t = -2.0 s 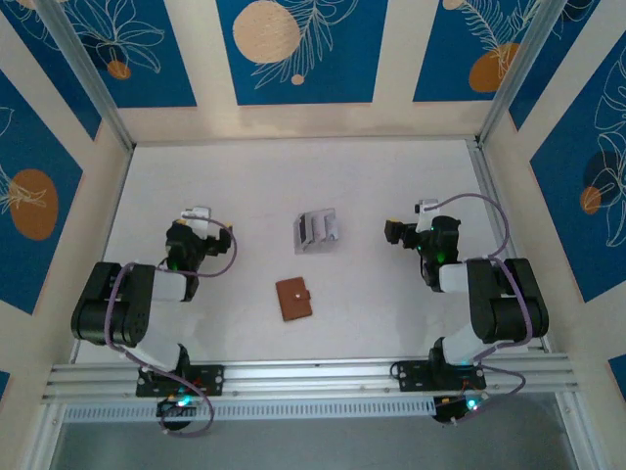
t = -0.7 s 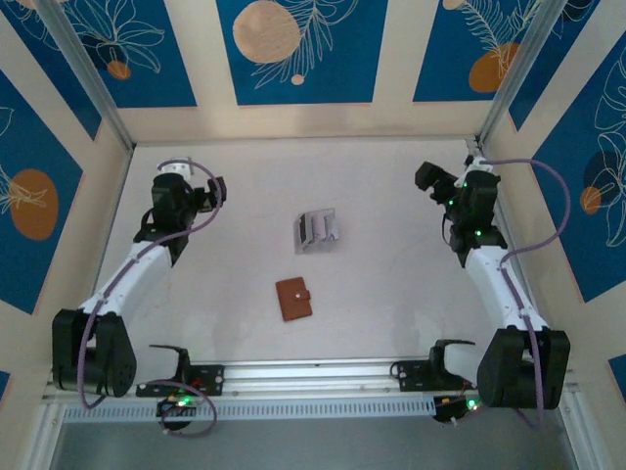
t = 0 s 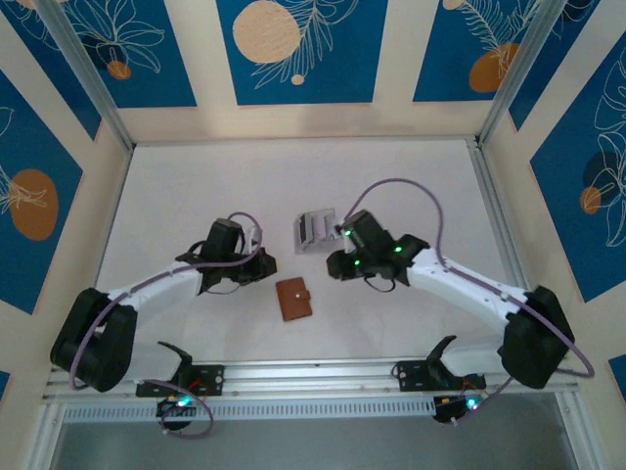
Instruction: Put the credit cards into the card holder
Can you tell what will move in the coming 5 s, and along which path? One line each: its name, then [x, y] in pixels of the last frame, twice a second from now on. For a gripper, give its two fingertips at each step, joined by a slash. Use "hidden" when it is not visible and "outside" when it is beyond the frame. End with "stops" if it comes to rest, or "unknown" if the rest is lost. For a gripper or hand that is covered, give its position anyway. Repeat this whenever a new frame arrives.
robot's left gripper: [279, 268]/[279, 268] [285, 281]/[285, 281] [285, 282]/[285, 282] [286, 283]/[286, 283] [287, 283]/[287, 283] stops
robot's right gripper: [332, 266]/[341, 264] [297, 292]/[307, 288] [290, 299]/[302, 293] [295, 296]/[303, 292] [316, 284]/[317, 284] [333, 288]/[341, 289] [313, 278]/[317, 277] [307, 289]/[315, 288] [305, 291]/[312, 291] [305, 288]/[309, 288] [300, 288]/[301, 288]

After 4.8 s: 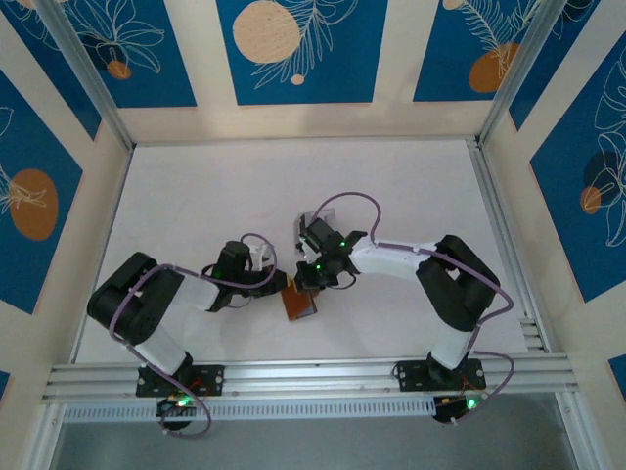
brown leather card holder: [299, 299] [315, 296] [331, 293] [328, 290] [328, 290] [322, 293] [318, 296] stops
robot's left gripper: [291, 284]/[291, 284] [285, 294]/[288, 293] [273, 299]/[275, 298] [270, 300]/[272, 299] [268, 301]/[270, 300] [264, 301]/[268, 300] [277, 283]/[278, 282] [298, 293]/[298, 293] stops
robot's right gripper: [298, 289]/[299, 289] [333, 279]/[335, 279] [309, 287]/[320, 284] [310, 289]/[312, 289] [318, 288]/[320, 287] [299, 301]/[319, 294] [296, 297]/[309, 296] [308, 294]/[312, 295] [319, 276]/[328, 274] [320, 282]/[331, 278] [323, 281]/[323, 281]

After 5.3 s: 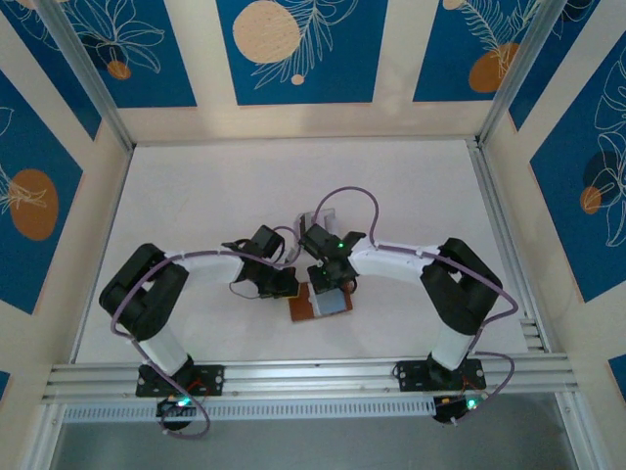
robot's left gripper: [297, 295]/[297, 295] [300, 295]/[300, 295] [299, 293]/[299, 293] [288, 278]/[289, 278] [296, 271]/[297, 271] [305, 276]/[307, 275] [302, 292]/[303, 292] [297, 293]/[298, 293] [292, 298]/[293, 298] stops
robot's right gripper: [324, 283]/[324, 283] [302, 289]/[312, 288] [299, 300]/[319, 301] [297, 302]/[317, 303] [300, 302]/[309, 303] [295, 305]/[310, 306] [291, 306]/[308, 306] [294, 300]/[311, 301] [317, 243]/[332, 244] [336, 221]/[348, 222] [327, 222]/[339, 223]

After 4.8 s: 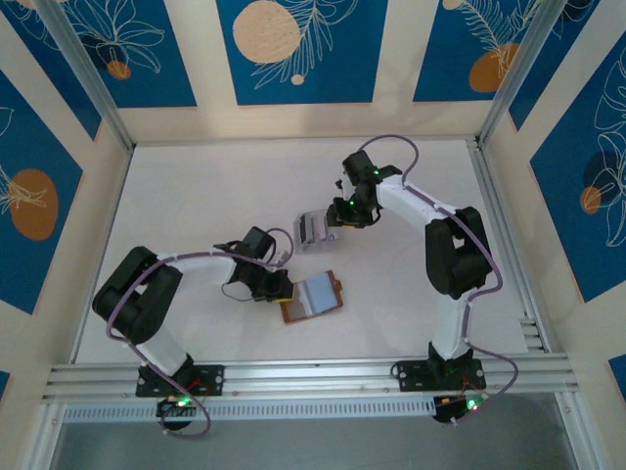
white patterned credit card: [331, 226] [331, 226] [329, 226] [327, 226] [326, 226] [326, 225] [326, 224] [323, 252] [316, 282] [312, 297] [314, 299]
robot's right gripper: [331, 225]/[343, 226] [325, 221]/[336, 222] [325, 225]/[336, 225] [320, 225]/[331, 225] [318, 223]/[324, 223] [320, 225]/[324, 224] [326, 223]/[326, 223] [328, 212]/[329, 211] [315, 278]/[315, 278] [316, 294]/[317, 294] [321, 295]/[321, 295]

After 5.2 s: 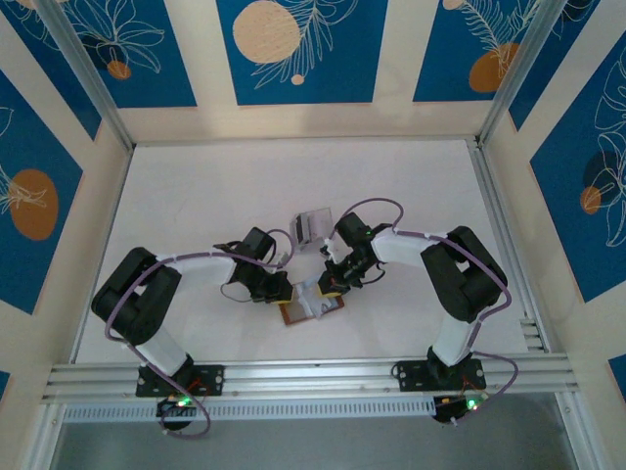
brown leather card holder: [310, 299] [310, 299] [310, 297] [309, 296] [309, 297] [318, 303] [324, 305] stops
white patterned credit card: [315, 299] [313, 299] [311, 297] [310, 295] [312, 296] [320, 303] [327, 298] [329, 293] [324, 293] [322, 299] [322, 307]
robot's left gripper: [290, 300]/[292, 300] [290, 301]/[292, 300] [290, 301]/[292, 301] [290, 301]/[292, 301] [289, 300]/[292, 300] [291, 297]/[296, 297] [302, 297]/[306, 297] stops
robot's right gripper: [321, 295]/[321, 295] [318, 296]/[318, 296] [314, 294]/[314, 294] [311, 292]/[312, 293] [313, 292]/[314, 292] [324, 302]/[325, 302] [335, 300]/[336, 300] [331, 288]/[331, 288] [326, 287]/[326, 287] [327, 298]/[327, 298] [324, 304]/[325, 304]

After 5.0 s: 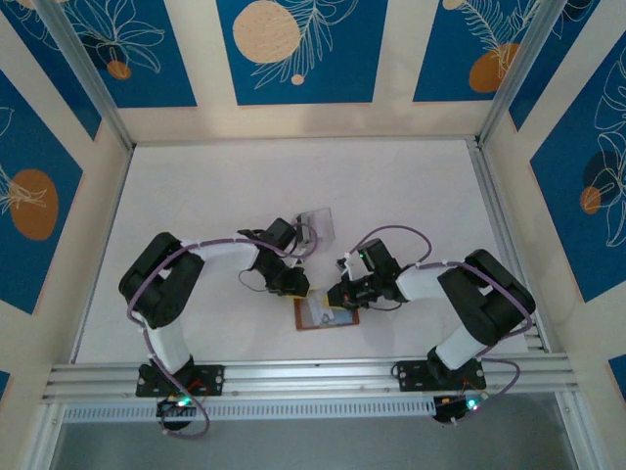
robot's left gripper: [302, 297]/[307, 298] [296, 305]/[302, 304] [298, 312]/[300, 312] [299, 313]/[301, 313] [301, 313]/[303, 313] stops
robot's right gripper: [325, 304]/[325, 304] [322, 302]/[323, 302] [322, 302]/[322, 302] [317, 303]/[318, 304] [313, 301]/[321, 303] [319, 300]/[336, 303] [340, 289]/[351, 289] [342, 289]/[354, 288] [342, 288]/[353, 286] [340, 293]/[352, 290] [343, 292]/[344, 292]

